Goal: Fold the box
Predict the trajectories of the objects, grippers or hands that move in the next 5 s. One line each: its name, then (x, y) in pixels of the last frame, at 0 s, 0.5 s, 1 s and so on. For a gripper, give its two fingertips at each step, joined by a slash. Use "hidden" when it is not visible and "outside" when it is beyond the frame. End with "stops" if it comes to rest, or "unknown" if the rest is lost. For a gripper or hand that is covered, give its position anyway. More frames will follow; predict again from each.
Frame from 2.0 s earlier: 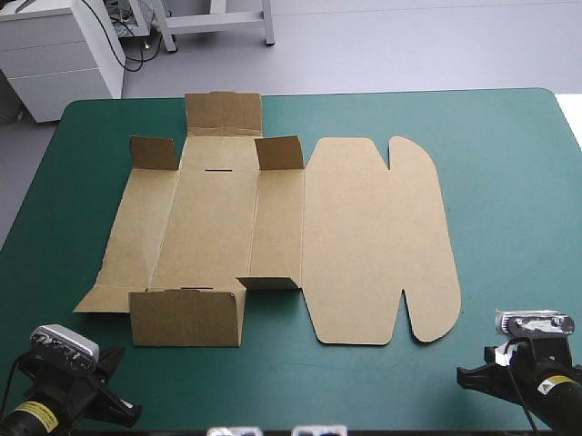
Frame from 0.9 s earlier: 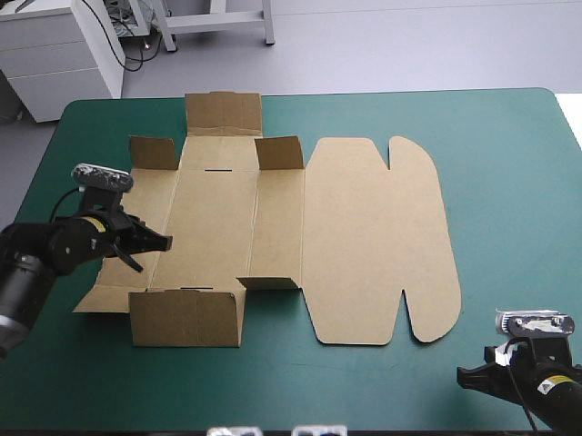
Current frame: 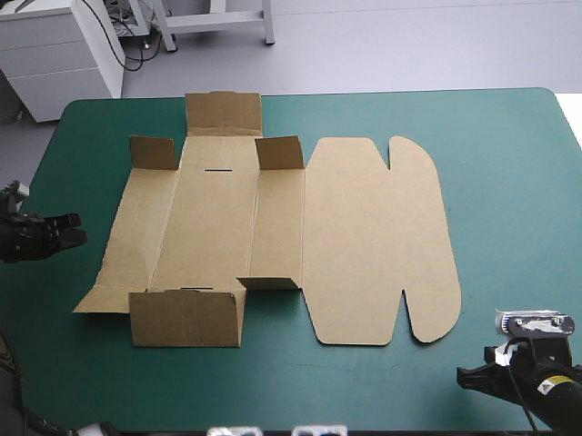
brown cardboard box: (277, 231) (277, 231) (278, 231) (287, 228) (319, 221) (338, 216) (351, 210) (361, 208) (370, 208) (372, 211) (363, 219)
left gripper: (80, 220)/(86, 238) (96, 240)/(81, 247) (112, 253)/(90, 268) (138, 241)/(119, 256) (171, 236)/(154, 248) (193, 225)/(177, 238) (213, 213)/(199, 222) (226, 213)/(215, 219) (230, 218)/(221, 222) (239, 208)/(232, 212) (258, 173)/(254, 179)

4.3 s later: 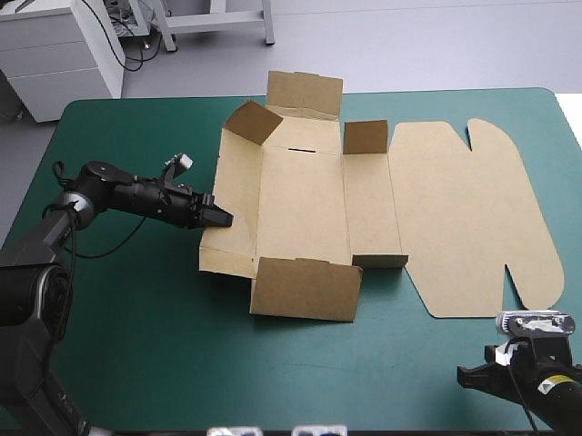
brown cardboard box: (376, 208) (366, 216) (357, 224) (347, 232) (351, 228) (354, 224) (357, 220) stops
left gripper: (233, 221)/(225, 223) (252, 186)/(246, 190) (271, 151)/(268, 157) (289, 116)/(289, 124) (293, 118)/(294, 126) (297, 120)/(298, 128) (300, 121)/(301, 130) stops
right gripper: (488, 352)/(512, 352) (488, 352)/(512, 352) (488, 352)/(512, 352) (488, 351)/(512, 351) (495, 277)/(512, 270) (501, 204)/(512, 188) (498, 145)/(504, 126) (468, 132)/(473, 116) (438, 118)/(442, 107) (445, 118)/(447, 108) (453, 112)/(457, 102)

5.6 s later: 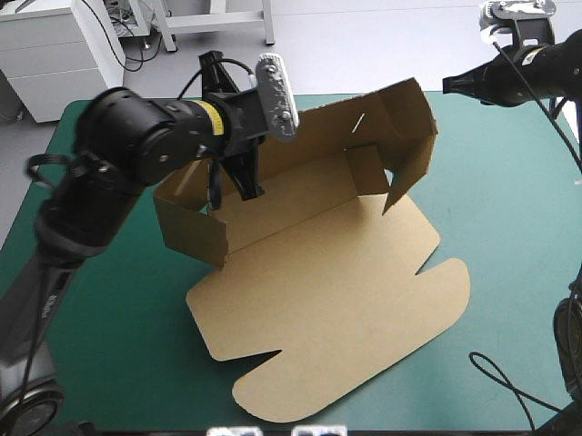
brown cardboard box: (320, 250) (333, 270) (344, 286) (352, 282) (378, 284) stops
left gripper: (259, 136)/(263, 147) (275, 156)/(278, 166) (286, 170)/(290, 179) (288, 166)/(291, 174) (310, 185)/(314, 193) stops
right gripper: (481, 99)/(485, 88) (487, 98)/(490, 87) (491, 96)/(495, 86) (487, 98)/(491, 88) (471, 105)/(475, 95) (452, 115)/(457, 107) (444, 104)/(449, 97) (435, 117)/(441, 110) (432, 136)/(439, 131) (433, 171)/(438, 164) (434, 192)/(437, 185)

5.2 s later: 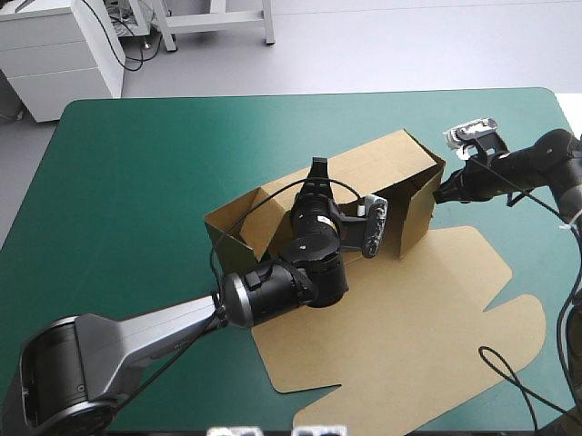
brown cardboard box: (378, 284) (380, 284) (382, 282) (385, 281) (390, 281) (382, 279) (373, 277) (362, 281) (323, 279) (330, 305) (327, 300)
left gripper: (312, 185)/(316, 193) (312, 185)/(316, 193) (312, 185)/(316, 193) (316, 183)/(319, 196) (323, 179)/(328, 205) (296, 142)/(325, 160) (264, 107)/(316, 116) (125, 105)/(164, 118) (46, 135)/(62, 157) (71, 170)/(89, 186) (80, 176)/(95, 192)
right gripper: (434, 199)/(436, 192) (442, 213)/(429, 194) (433, 208)/(411, 187) (421, 193)/(405, 174) (420, 188)/(409, 171) (408, 182)/(404, 167) (395, 177)/(400, 164) (384, 179)/(392, 166) (380, 162)/(393, 161) (385, 195)/(398, 193) (378, 186)/(391, 183)

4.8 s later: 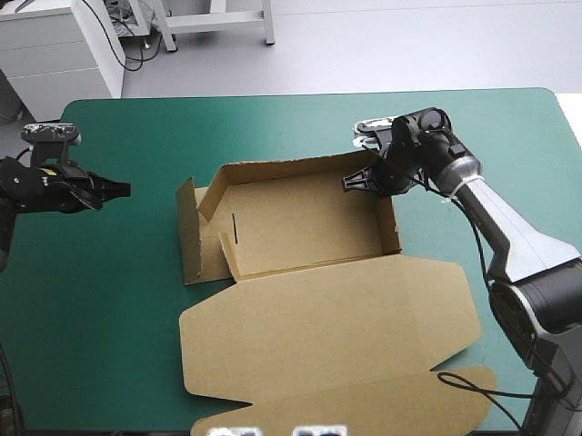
brown cardboard box: (329, 304) (325, 294) (325, 294) (325, 294) (323, 297) (338, 262) (329, 249) (313, 245) (296, 241) (287, 251) (277, 260)
left gripper: (78, 173)/(95, 189) (84, 181)/(96, 196) (85, 185)/(96, 198) (85, 188)/(96, 200) (88, 187)/(99, 198) (119, 169)/(121, 180) (145, 161)/(145, 171) (169, 158)/(168, 167) (192, 155)/(191, 163) (188, 167)/(187, 175) (185, 178)/(184, 187)
right gripper: (378, 195)/(391, 192) (376, 173)/(392, 170) (376, 173)/(393, 169) (376, 182)/(394, 178) (372, 192)/(386, 187) (400, 161)/(413, 157) (397, 145)/(409, 142) (381, 137)/(394, 134) (365, 128)/(378, 126) (349, 134)/(363, 132) (333, 141)/(348, 138)

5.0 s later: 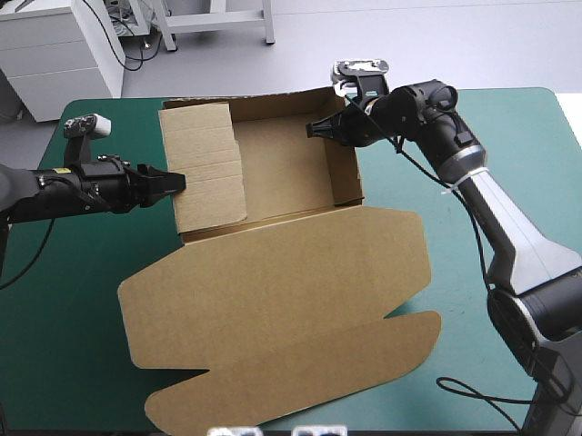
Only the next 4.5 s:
brown cardboard box: (276, 261) (247, 266) (251, 266) (248, 272) (242, 275) (239, 275) (239, 280) (276, 296) (288, 311) (285, 316)
left gripper: (185, 178)/(184, 187) (156, 186)/(154, 194) (155, 189)/(153, 198) (166, 196)/(160, 207) (150, 200)/(138, 216) (141, 202)/(121, 215) (143, 205)/(124, 211) (189, 210)/(173, 213) (212, 226)/(199, 227) (211, 234)/(198, 234)
right gripper: (333, 141)/(347, 138) (302, 150)/(317, 148) (296, 148)/(311, 145) (292, 154)/(307, 150) (286, 156)/(300, 152) (286, 158)/(300, 154) (292, 164)/(306, 161) (324, 176)/(337, 173) (342, 204)/(354, 201) (343, 215)/(356, 212)

